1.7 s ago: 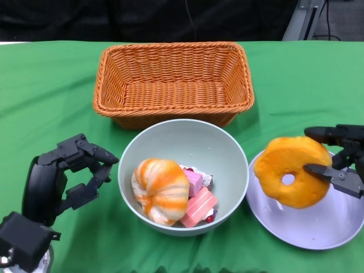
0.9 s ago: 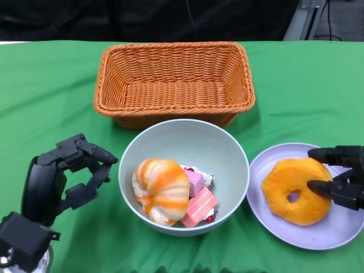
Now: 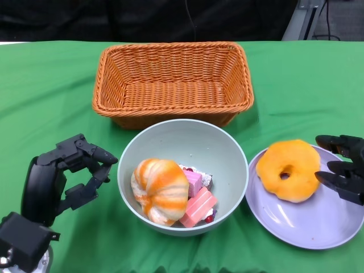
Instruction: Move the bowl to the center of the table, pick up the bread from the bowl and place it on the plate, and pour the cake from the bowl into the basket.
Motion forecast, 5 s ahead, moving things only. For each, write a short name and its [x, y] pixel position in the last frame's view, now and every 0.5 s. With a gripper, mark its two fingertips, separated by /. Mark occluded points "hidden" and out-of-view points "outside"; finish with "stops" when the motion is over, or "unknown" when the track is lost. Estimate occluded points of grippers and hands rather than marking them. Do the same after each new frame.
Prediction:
left gripper: [110, 163]/[118, 160] [110, 163]/[118, 161] [110, 164]/[118, 161] [111, 164]/[119, 161] [111, 164]/[119, 162] [113, 165]/[121, 163] [114, 165]/[115, 161] [114, 165]/[109, 159] [112, 160]/[108, 152] [93, 152]/[99, 147] [82, 146]/[88, 142]
right gripper: [315, 174]/[316, 139] [289, 178]/[283, 134] [262, 182]/[250, 128] [242, 188]/[221, 137] [225, 195]/[194, 155] [204, 196]/[171, 163] [199, 204]/[162, 176] [195, 213]/[152, 189] [198, 208]/[156, 188] [195, 212]/[154, 192] [189, 210]/[146, 191]

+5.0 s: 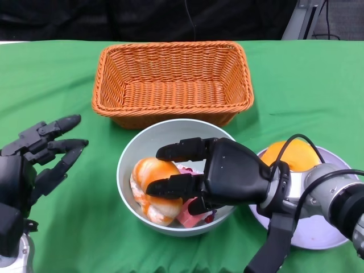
orange and white striped bread: [157, 190] [154, 192] [153, 194] [156, 189] [159, 178] [161, 166] [179, 153] [198, 140] [246, 140] [282, 142] [295, 148]
salmon pink cake: [196, 209] [193, 211] [191, 215] stops
chocolate cake: [195, 179] [193, 180] [193, 181] [196, 184] [198, 186] stops
left gripper: [82, 146]/[88, 142] [76, 142]/[80, 134] [73, 139]/[77, 130] [74, 139]/[80, 134] [74, 139]/[81, 136] [73, 139]/[82, 138] [74, 139]/[83, 139] [75, 140]/[85, 140] [73, 140]/[82, 140] [74, 142]/[84, 142] [75, 143]/[85, 143]
right gripper: [189, 210]/[146, 191] [181, 210]/[143, 195] [174, 212]/[141, 200] [171, 209]/[143, 198] [170, 198]/[144, 184] [169, 188]/[146, 171] [190, 178]/[171, 155] [213, 168]/[200, 139] [254, 165]/[252, 138] [284, 161]/[294, 137] [298, 162]/[312, 140]

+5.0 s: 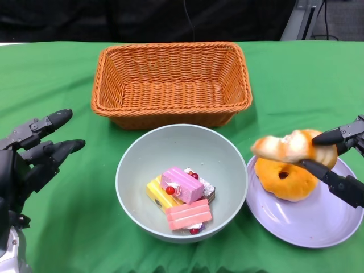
orange and white striped bread: [295, 148] [295, 148] [296, 149] [302, 151] [316, 163] [312, 186] [306, 198] [300, 206] [299, 204] [298, 203] [293, 200]
left gripper: [75, 143]/[85, 143] [76, 144]/[85, 144] [76, 145]/[86, 145] [78, 147]/[88, 146] [78, 147]/[89, 146] [80, 148]/[90, 147] [81, 151]/[92, 149] [83, 154]/[94, 151] stops
right gripper: [298, 162]/[312, 140] [303, 158]/[314, 138] [308, 154]/[319, 134] [321, 149]/[333, 131] [338, 158]/[349, 143] [332, 177]/[342, 164] [324, 186]/[331, 172] [317, 192]/[320, 176] [316, 192]/[321, 169] [315, 192]/[321, 162] [306, 188]/[316, 146]

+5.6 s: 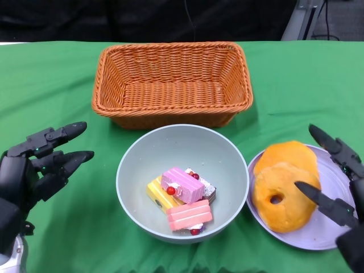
salmon pink cake: [191, 217] [191, 217] [191, 217] [191, 217] [191, 217] [191, 217] [191, 217] [190, 217] [189, 217] [196, 212] [198, 210]
left gripper: [85, 156]/[93, 154] [90, 163]/[98, 161] [98, 172]/[105, 164] [112, 196]/[123, 147] [112, 217]/[138, 177] [116, 226]/[152, 197] [123, 223]/[157, 204] [126, 225]/[159, 209] [131, 221]/[160, 208] [144, 231]/[171, 223] [150, 231]/[170, 222]
right gripper: [295, 183]/[311, 126] [277, 173]/[281, 136] [264, 165]/[259, 151] [274, 163]/[268, 179] [277, 156]/[268, 176] [278, 151]/[267, 173] stops

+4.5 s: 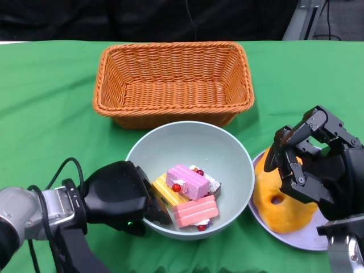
pale green bowl: [189, 180] [188, 179] [185, 173] [173, 151] [160, 129] [154, 93] [162, 61] [180, 35] [195, 29] [209, 28] [214, 17]
salmon pink cake: [196, 212] [198, 210] [197, 203] [189, 181] [181, 159] [178, 122] [185, 85] [202, 54] hidden hidden hidden
purple cake: [188, 182] [187, 181] [184, 176] [174, 155] [164, 134] [159, 100] [166, 67] [184, 40] [199, 33] [210, 27] hidden
yellow cake: [170, 192] [171, 192] [169, 188] [159, 169] [148, 150] [145, 117] [155, 85] [175, 58] hidden hidden hidden
chocolate cake: [205, 183] [204, 181] [202, 175] [195, 153] [188, 131] [183, 97] [191, 65] [207, 38] hidden hidden hidden
left gripper: [144, 231]/[171, 223] [150, 231]/[170, 222] [153, 228]/[167, 218] [146, 211]/[154, 200] [139, 195]/[141, 181] [139, 162]/[141, 144] [150, 129]/[151, 104] [171, 102]/[171, 68] [190, 90]/[190, 48] [207, 81]/[202, 34] [219, 54]/[189, 13]
right gripper: [279, 150]/[266, 171] [279, 150]/[266, 172] [278, 150]/[265, 172] [274, 154]/[261, 175] [270, 158]/[258, 179] [249, 180]/[238, 201] [227, 202]/[220, 223] [216, 213]/[209, 235] [213, 218]/[206, 241] stops

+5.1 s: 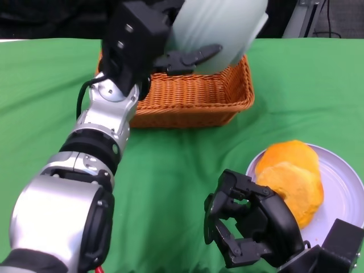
pale green bowl: [215, 14] [201, 12] [188, 12] [175, 18] [182, 11] [188, 2] [182, 1] [166, 7] [153, 40] [149, 84] [141, 137]
yellow cake: hidden hidden [189, 86] [206, 87] [206, 87] [206, 87] [206, 87] [206, 87] [206, 87] hidden [206, 87]
left gripper: [221, 48]/[185, 9] [199, 22]/[165, 13] [177, 1]/[147, 18] [160, 1]/[136, 26] [166, 0]/[142, 17] [175, 0]/[142, 3] [175, 0]/[131, 0] [162, 56]/[139, 3] [144, 109]/[144, 76] [130, 154]/[137, 144] [111, 196]/[121, 191]
right gripper: [214, 221]/[207, 243] [214, 221]/[207, 243] [214, 221]/[207, 243] [214, 221]/[207, 243] [214, 221]/[208, 244] [214, 221]/[208, 245] [215, 219]/[209, 242] [221, 211]/[214, 233] [221, 210]/[215, 232] [224, 208]/[217, 230] [230, 205]/[224, 228]

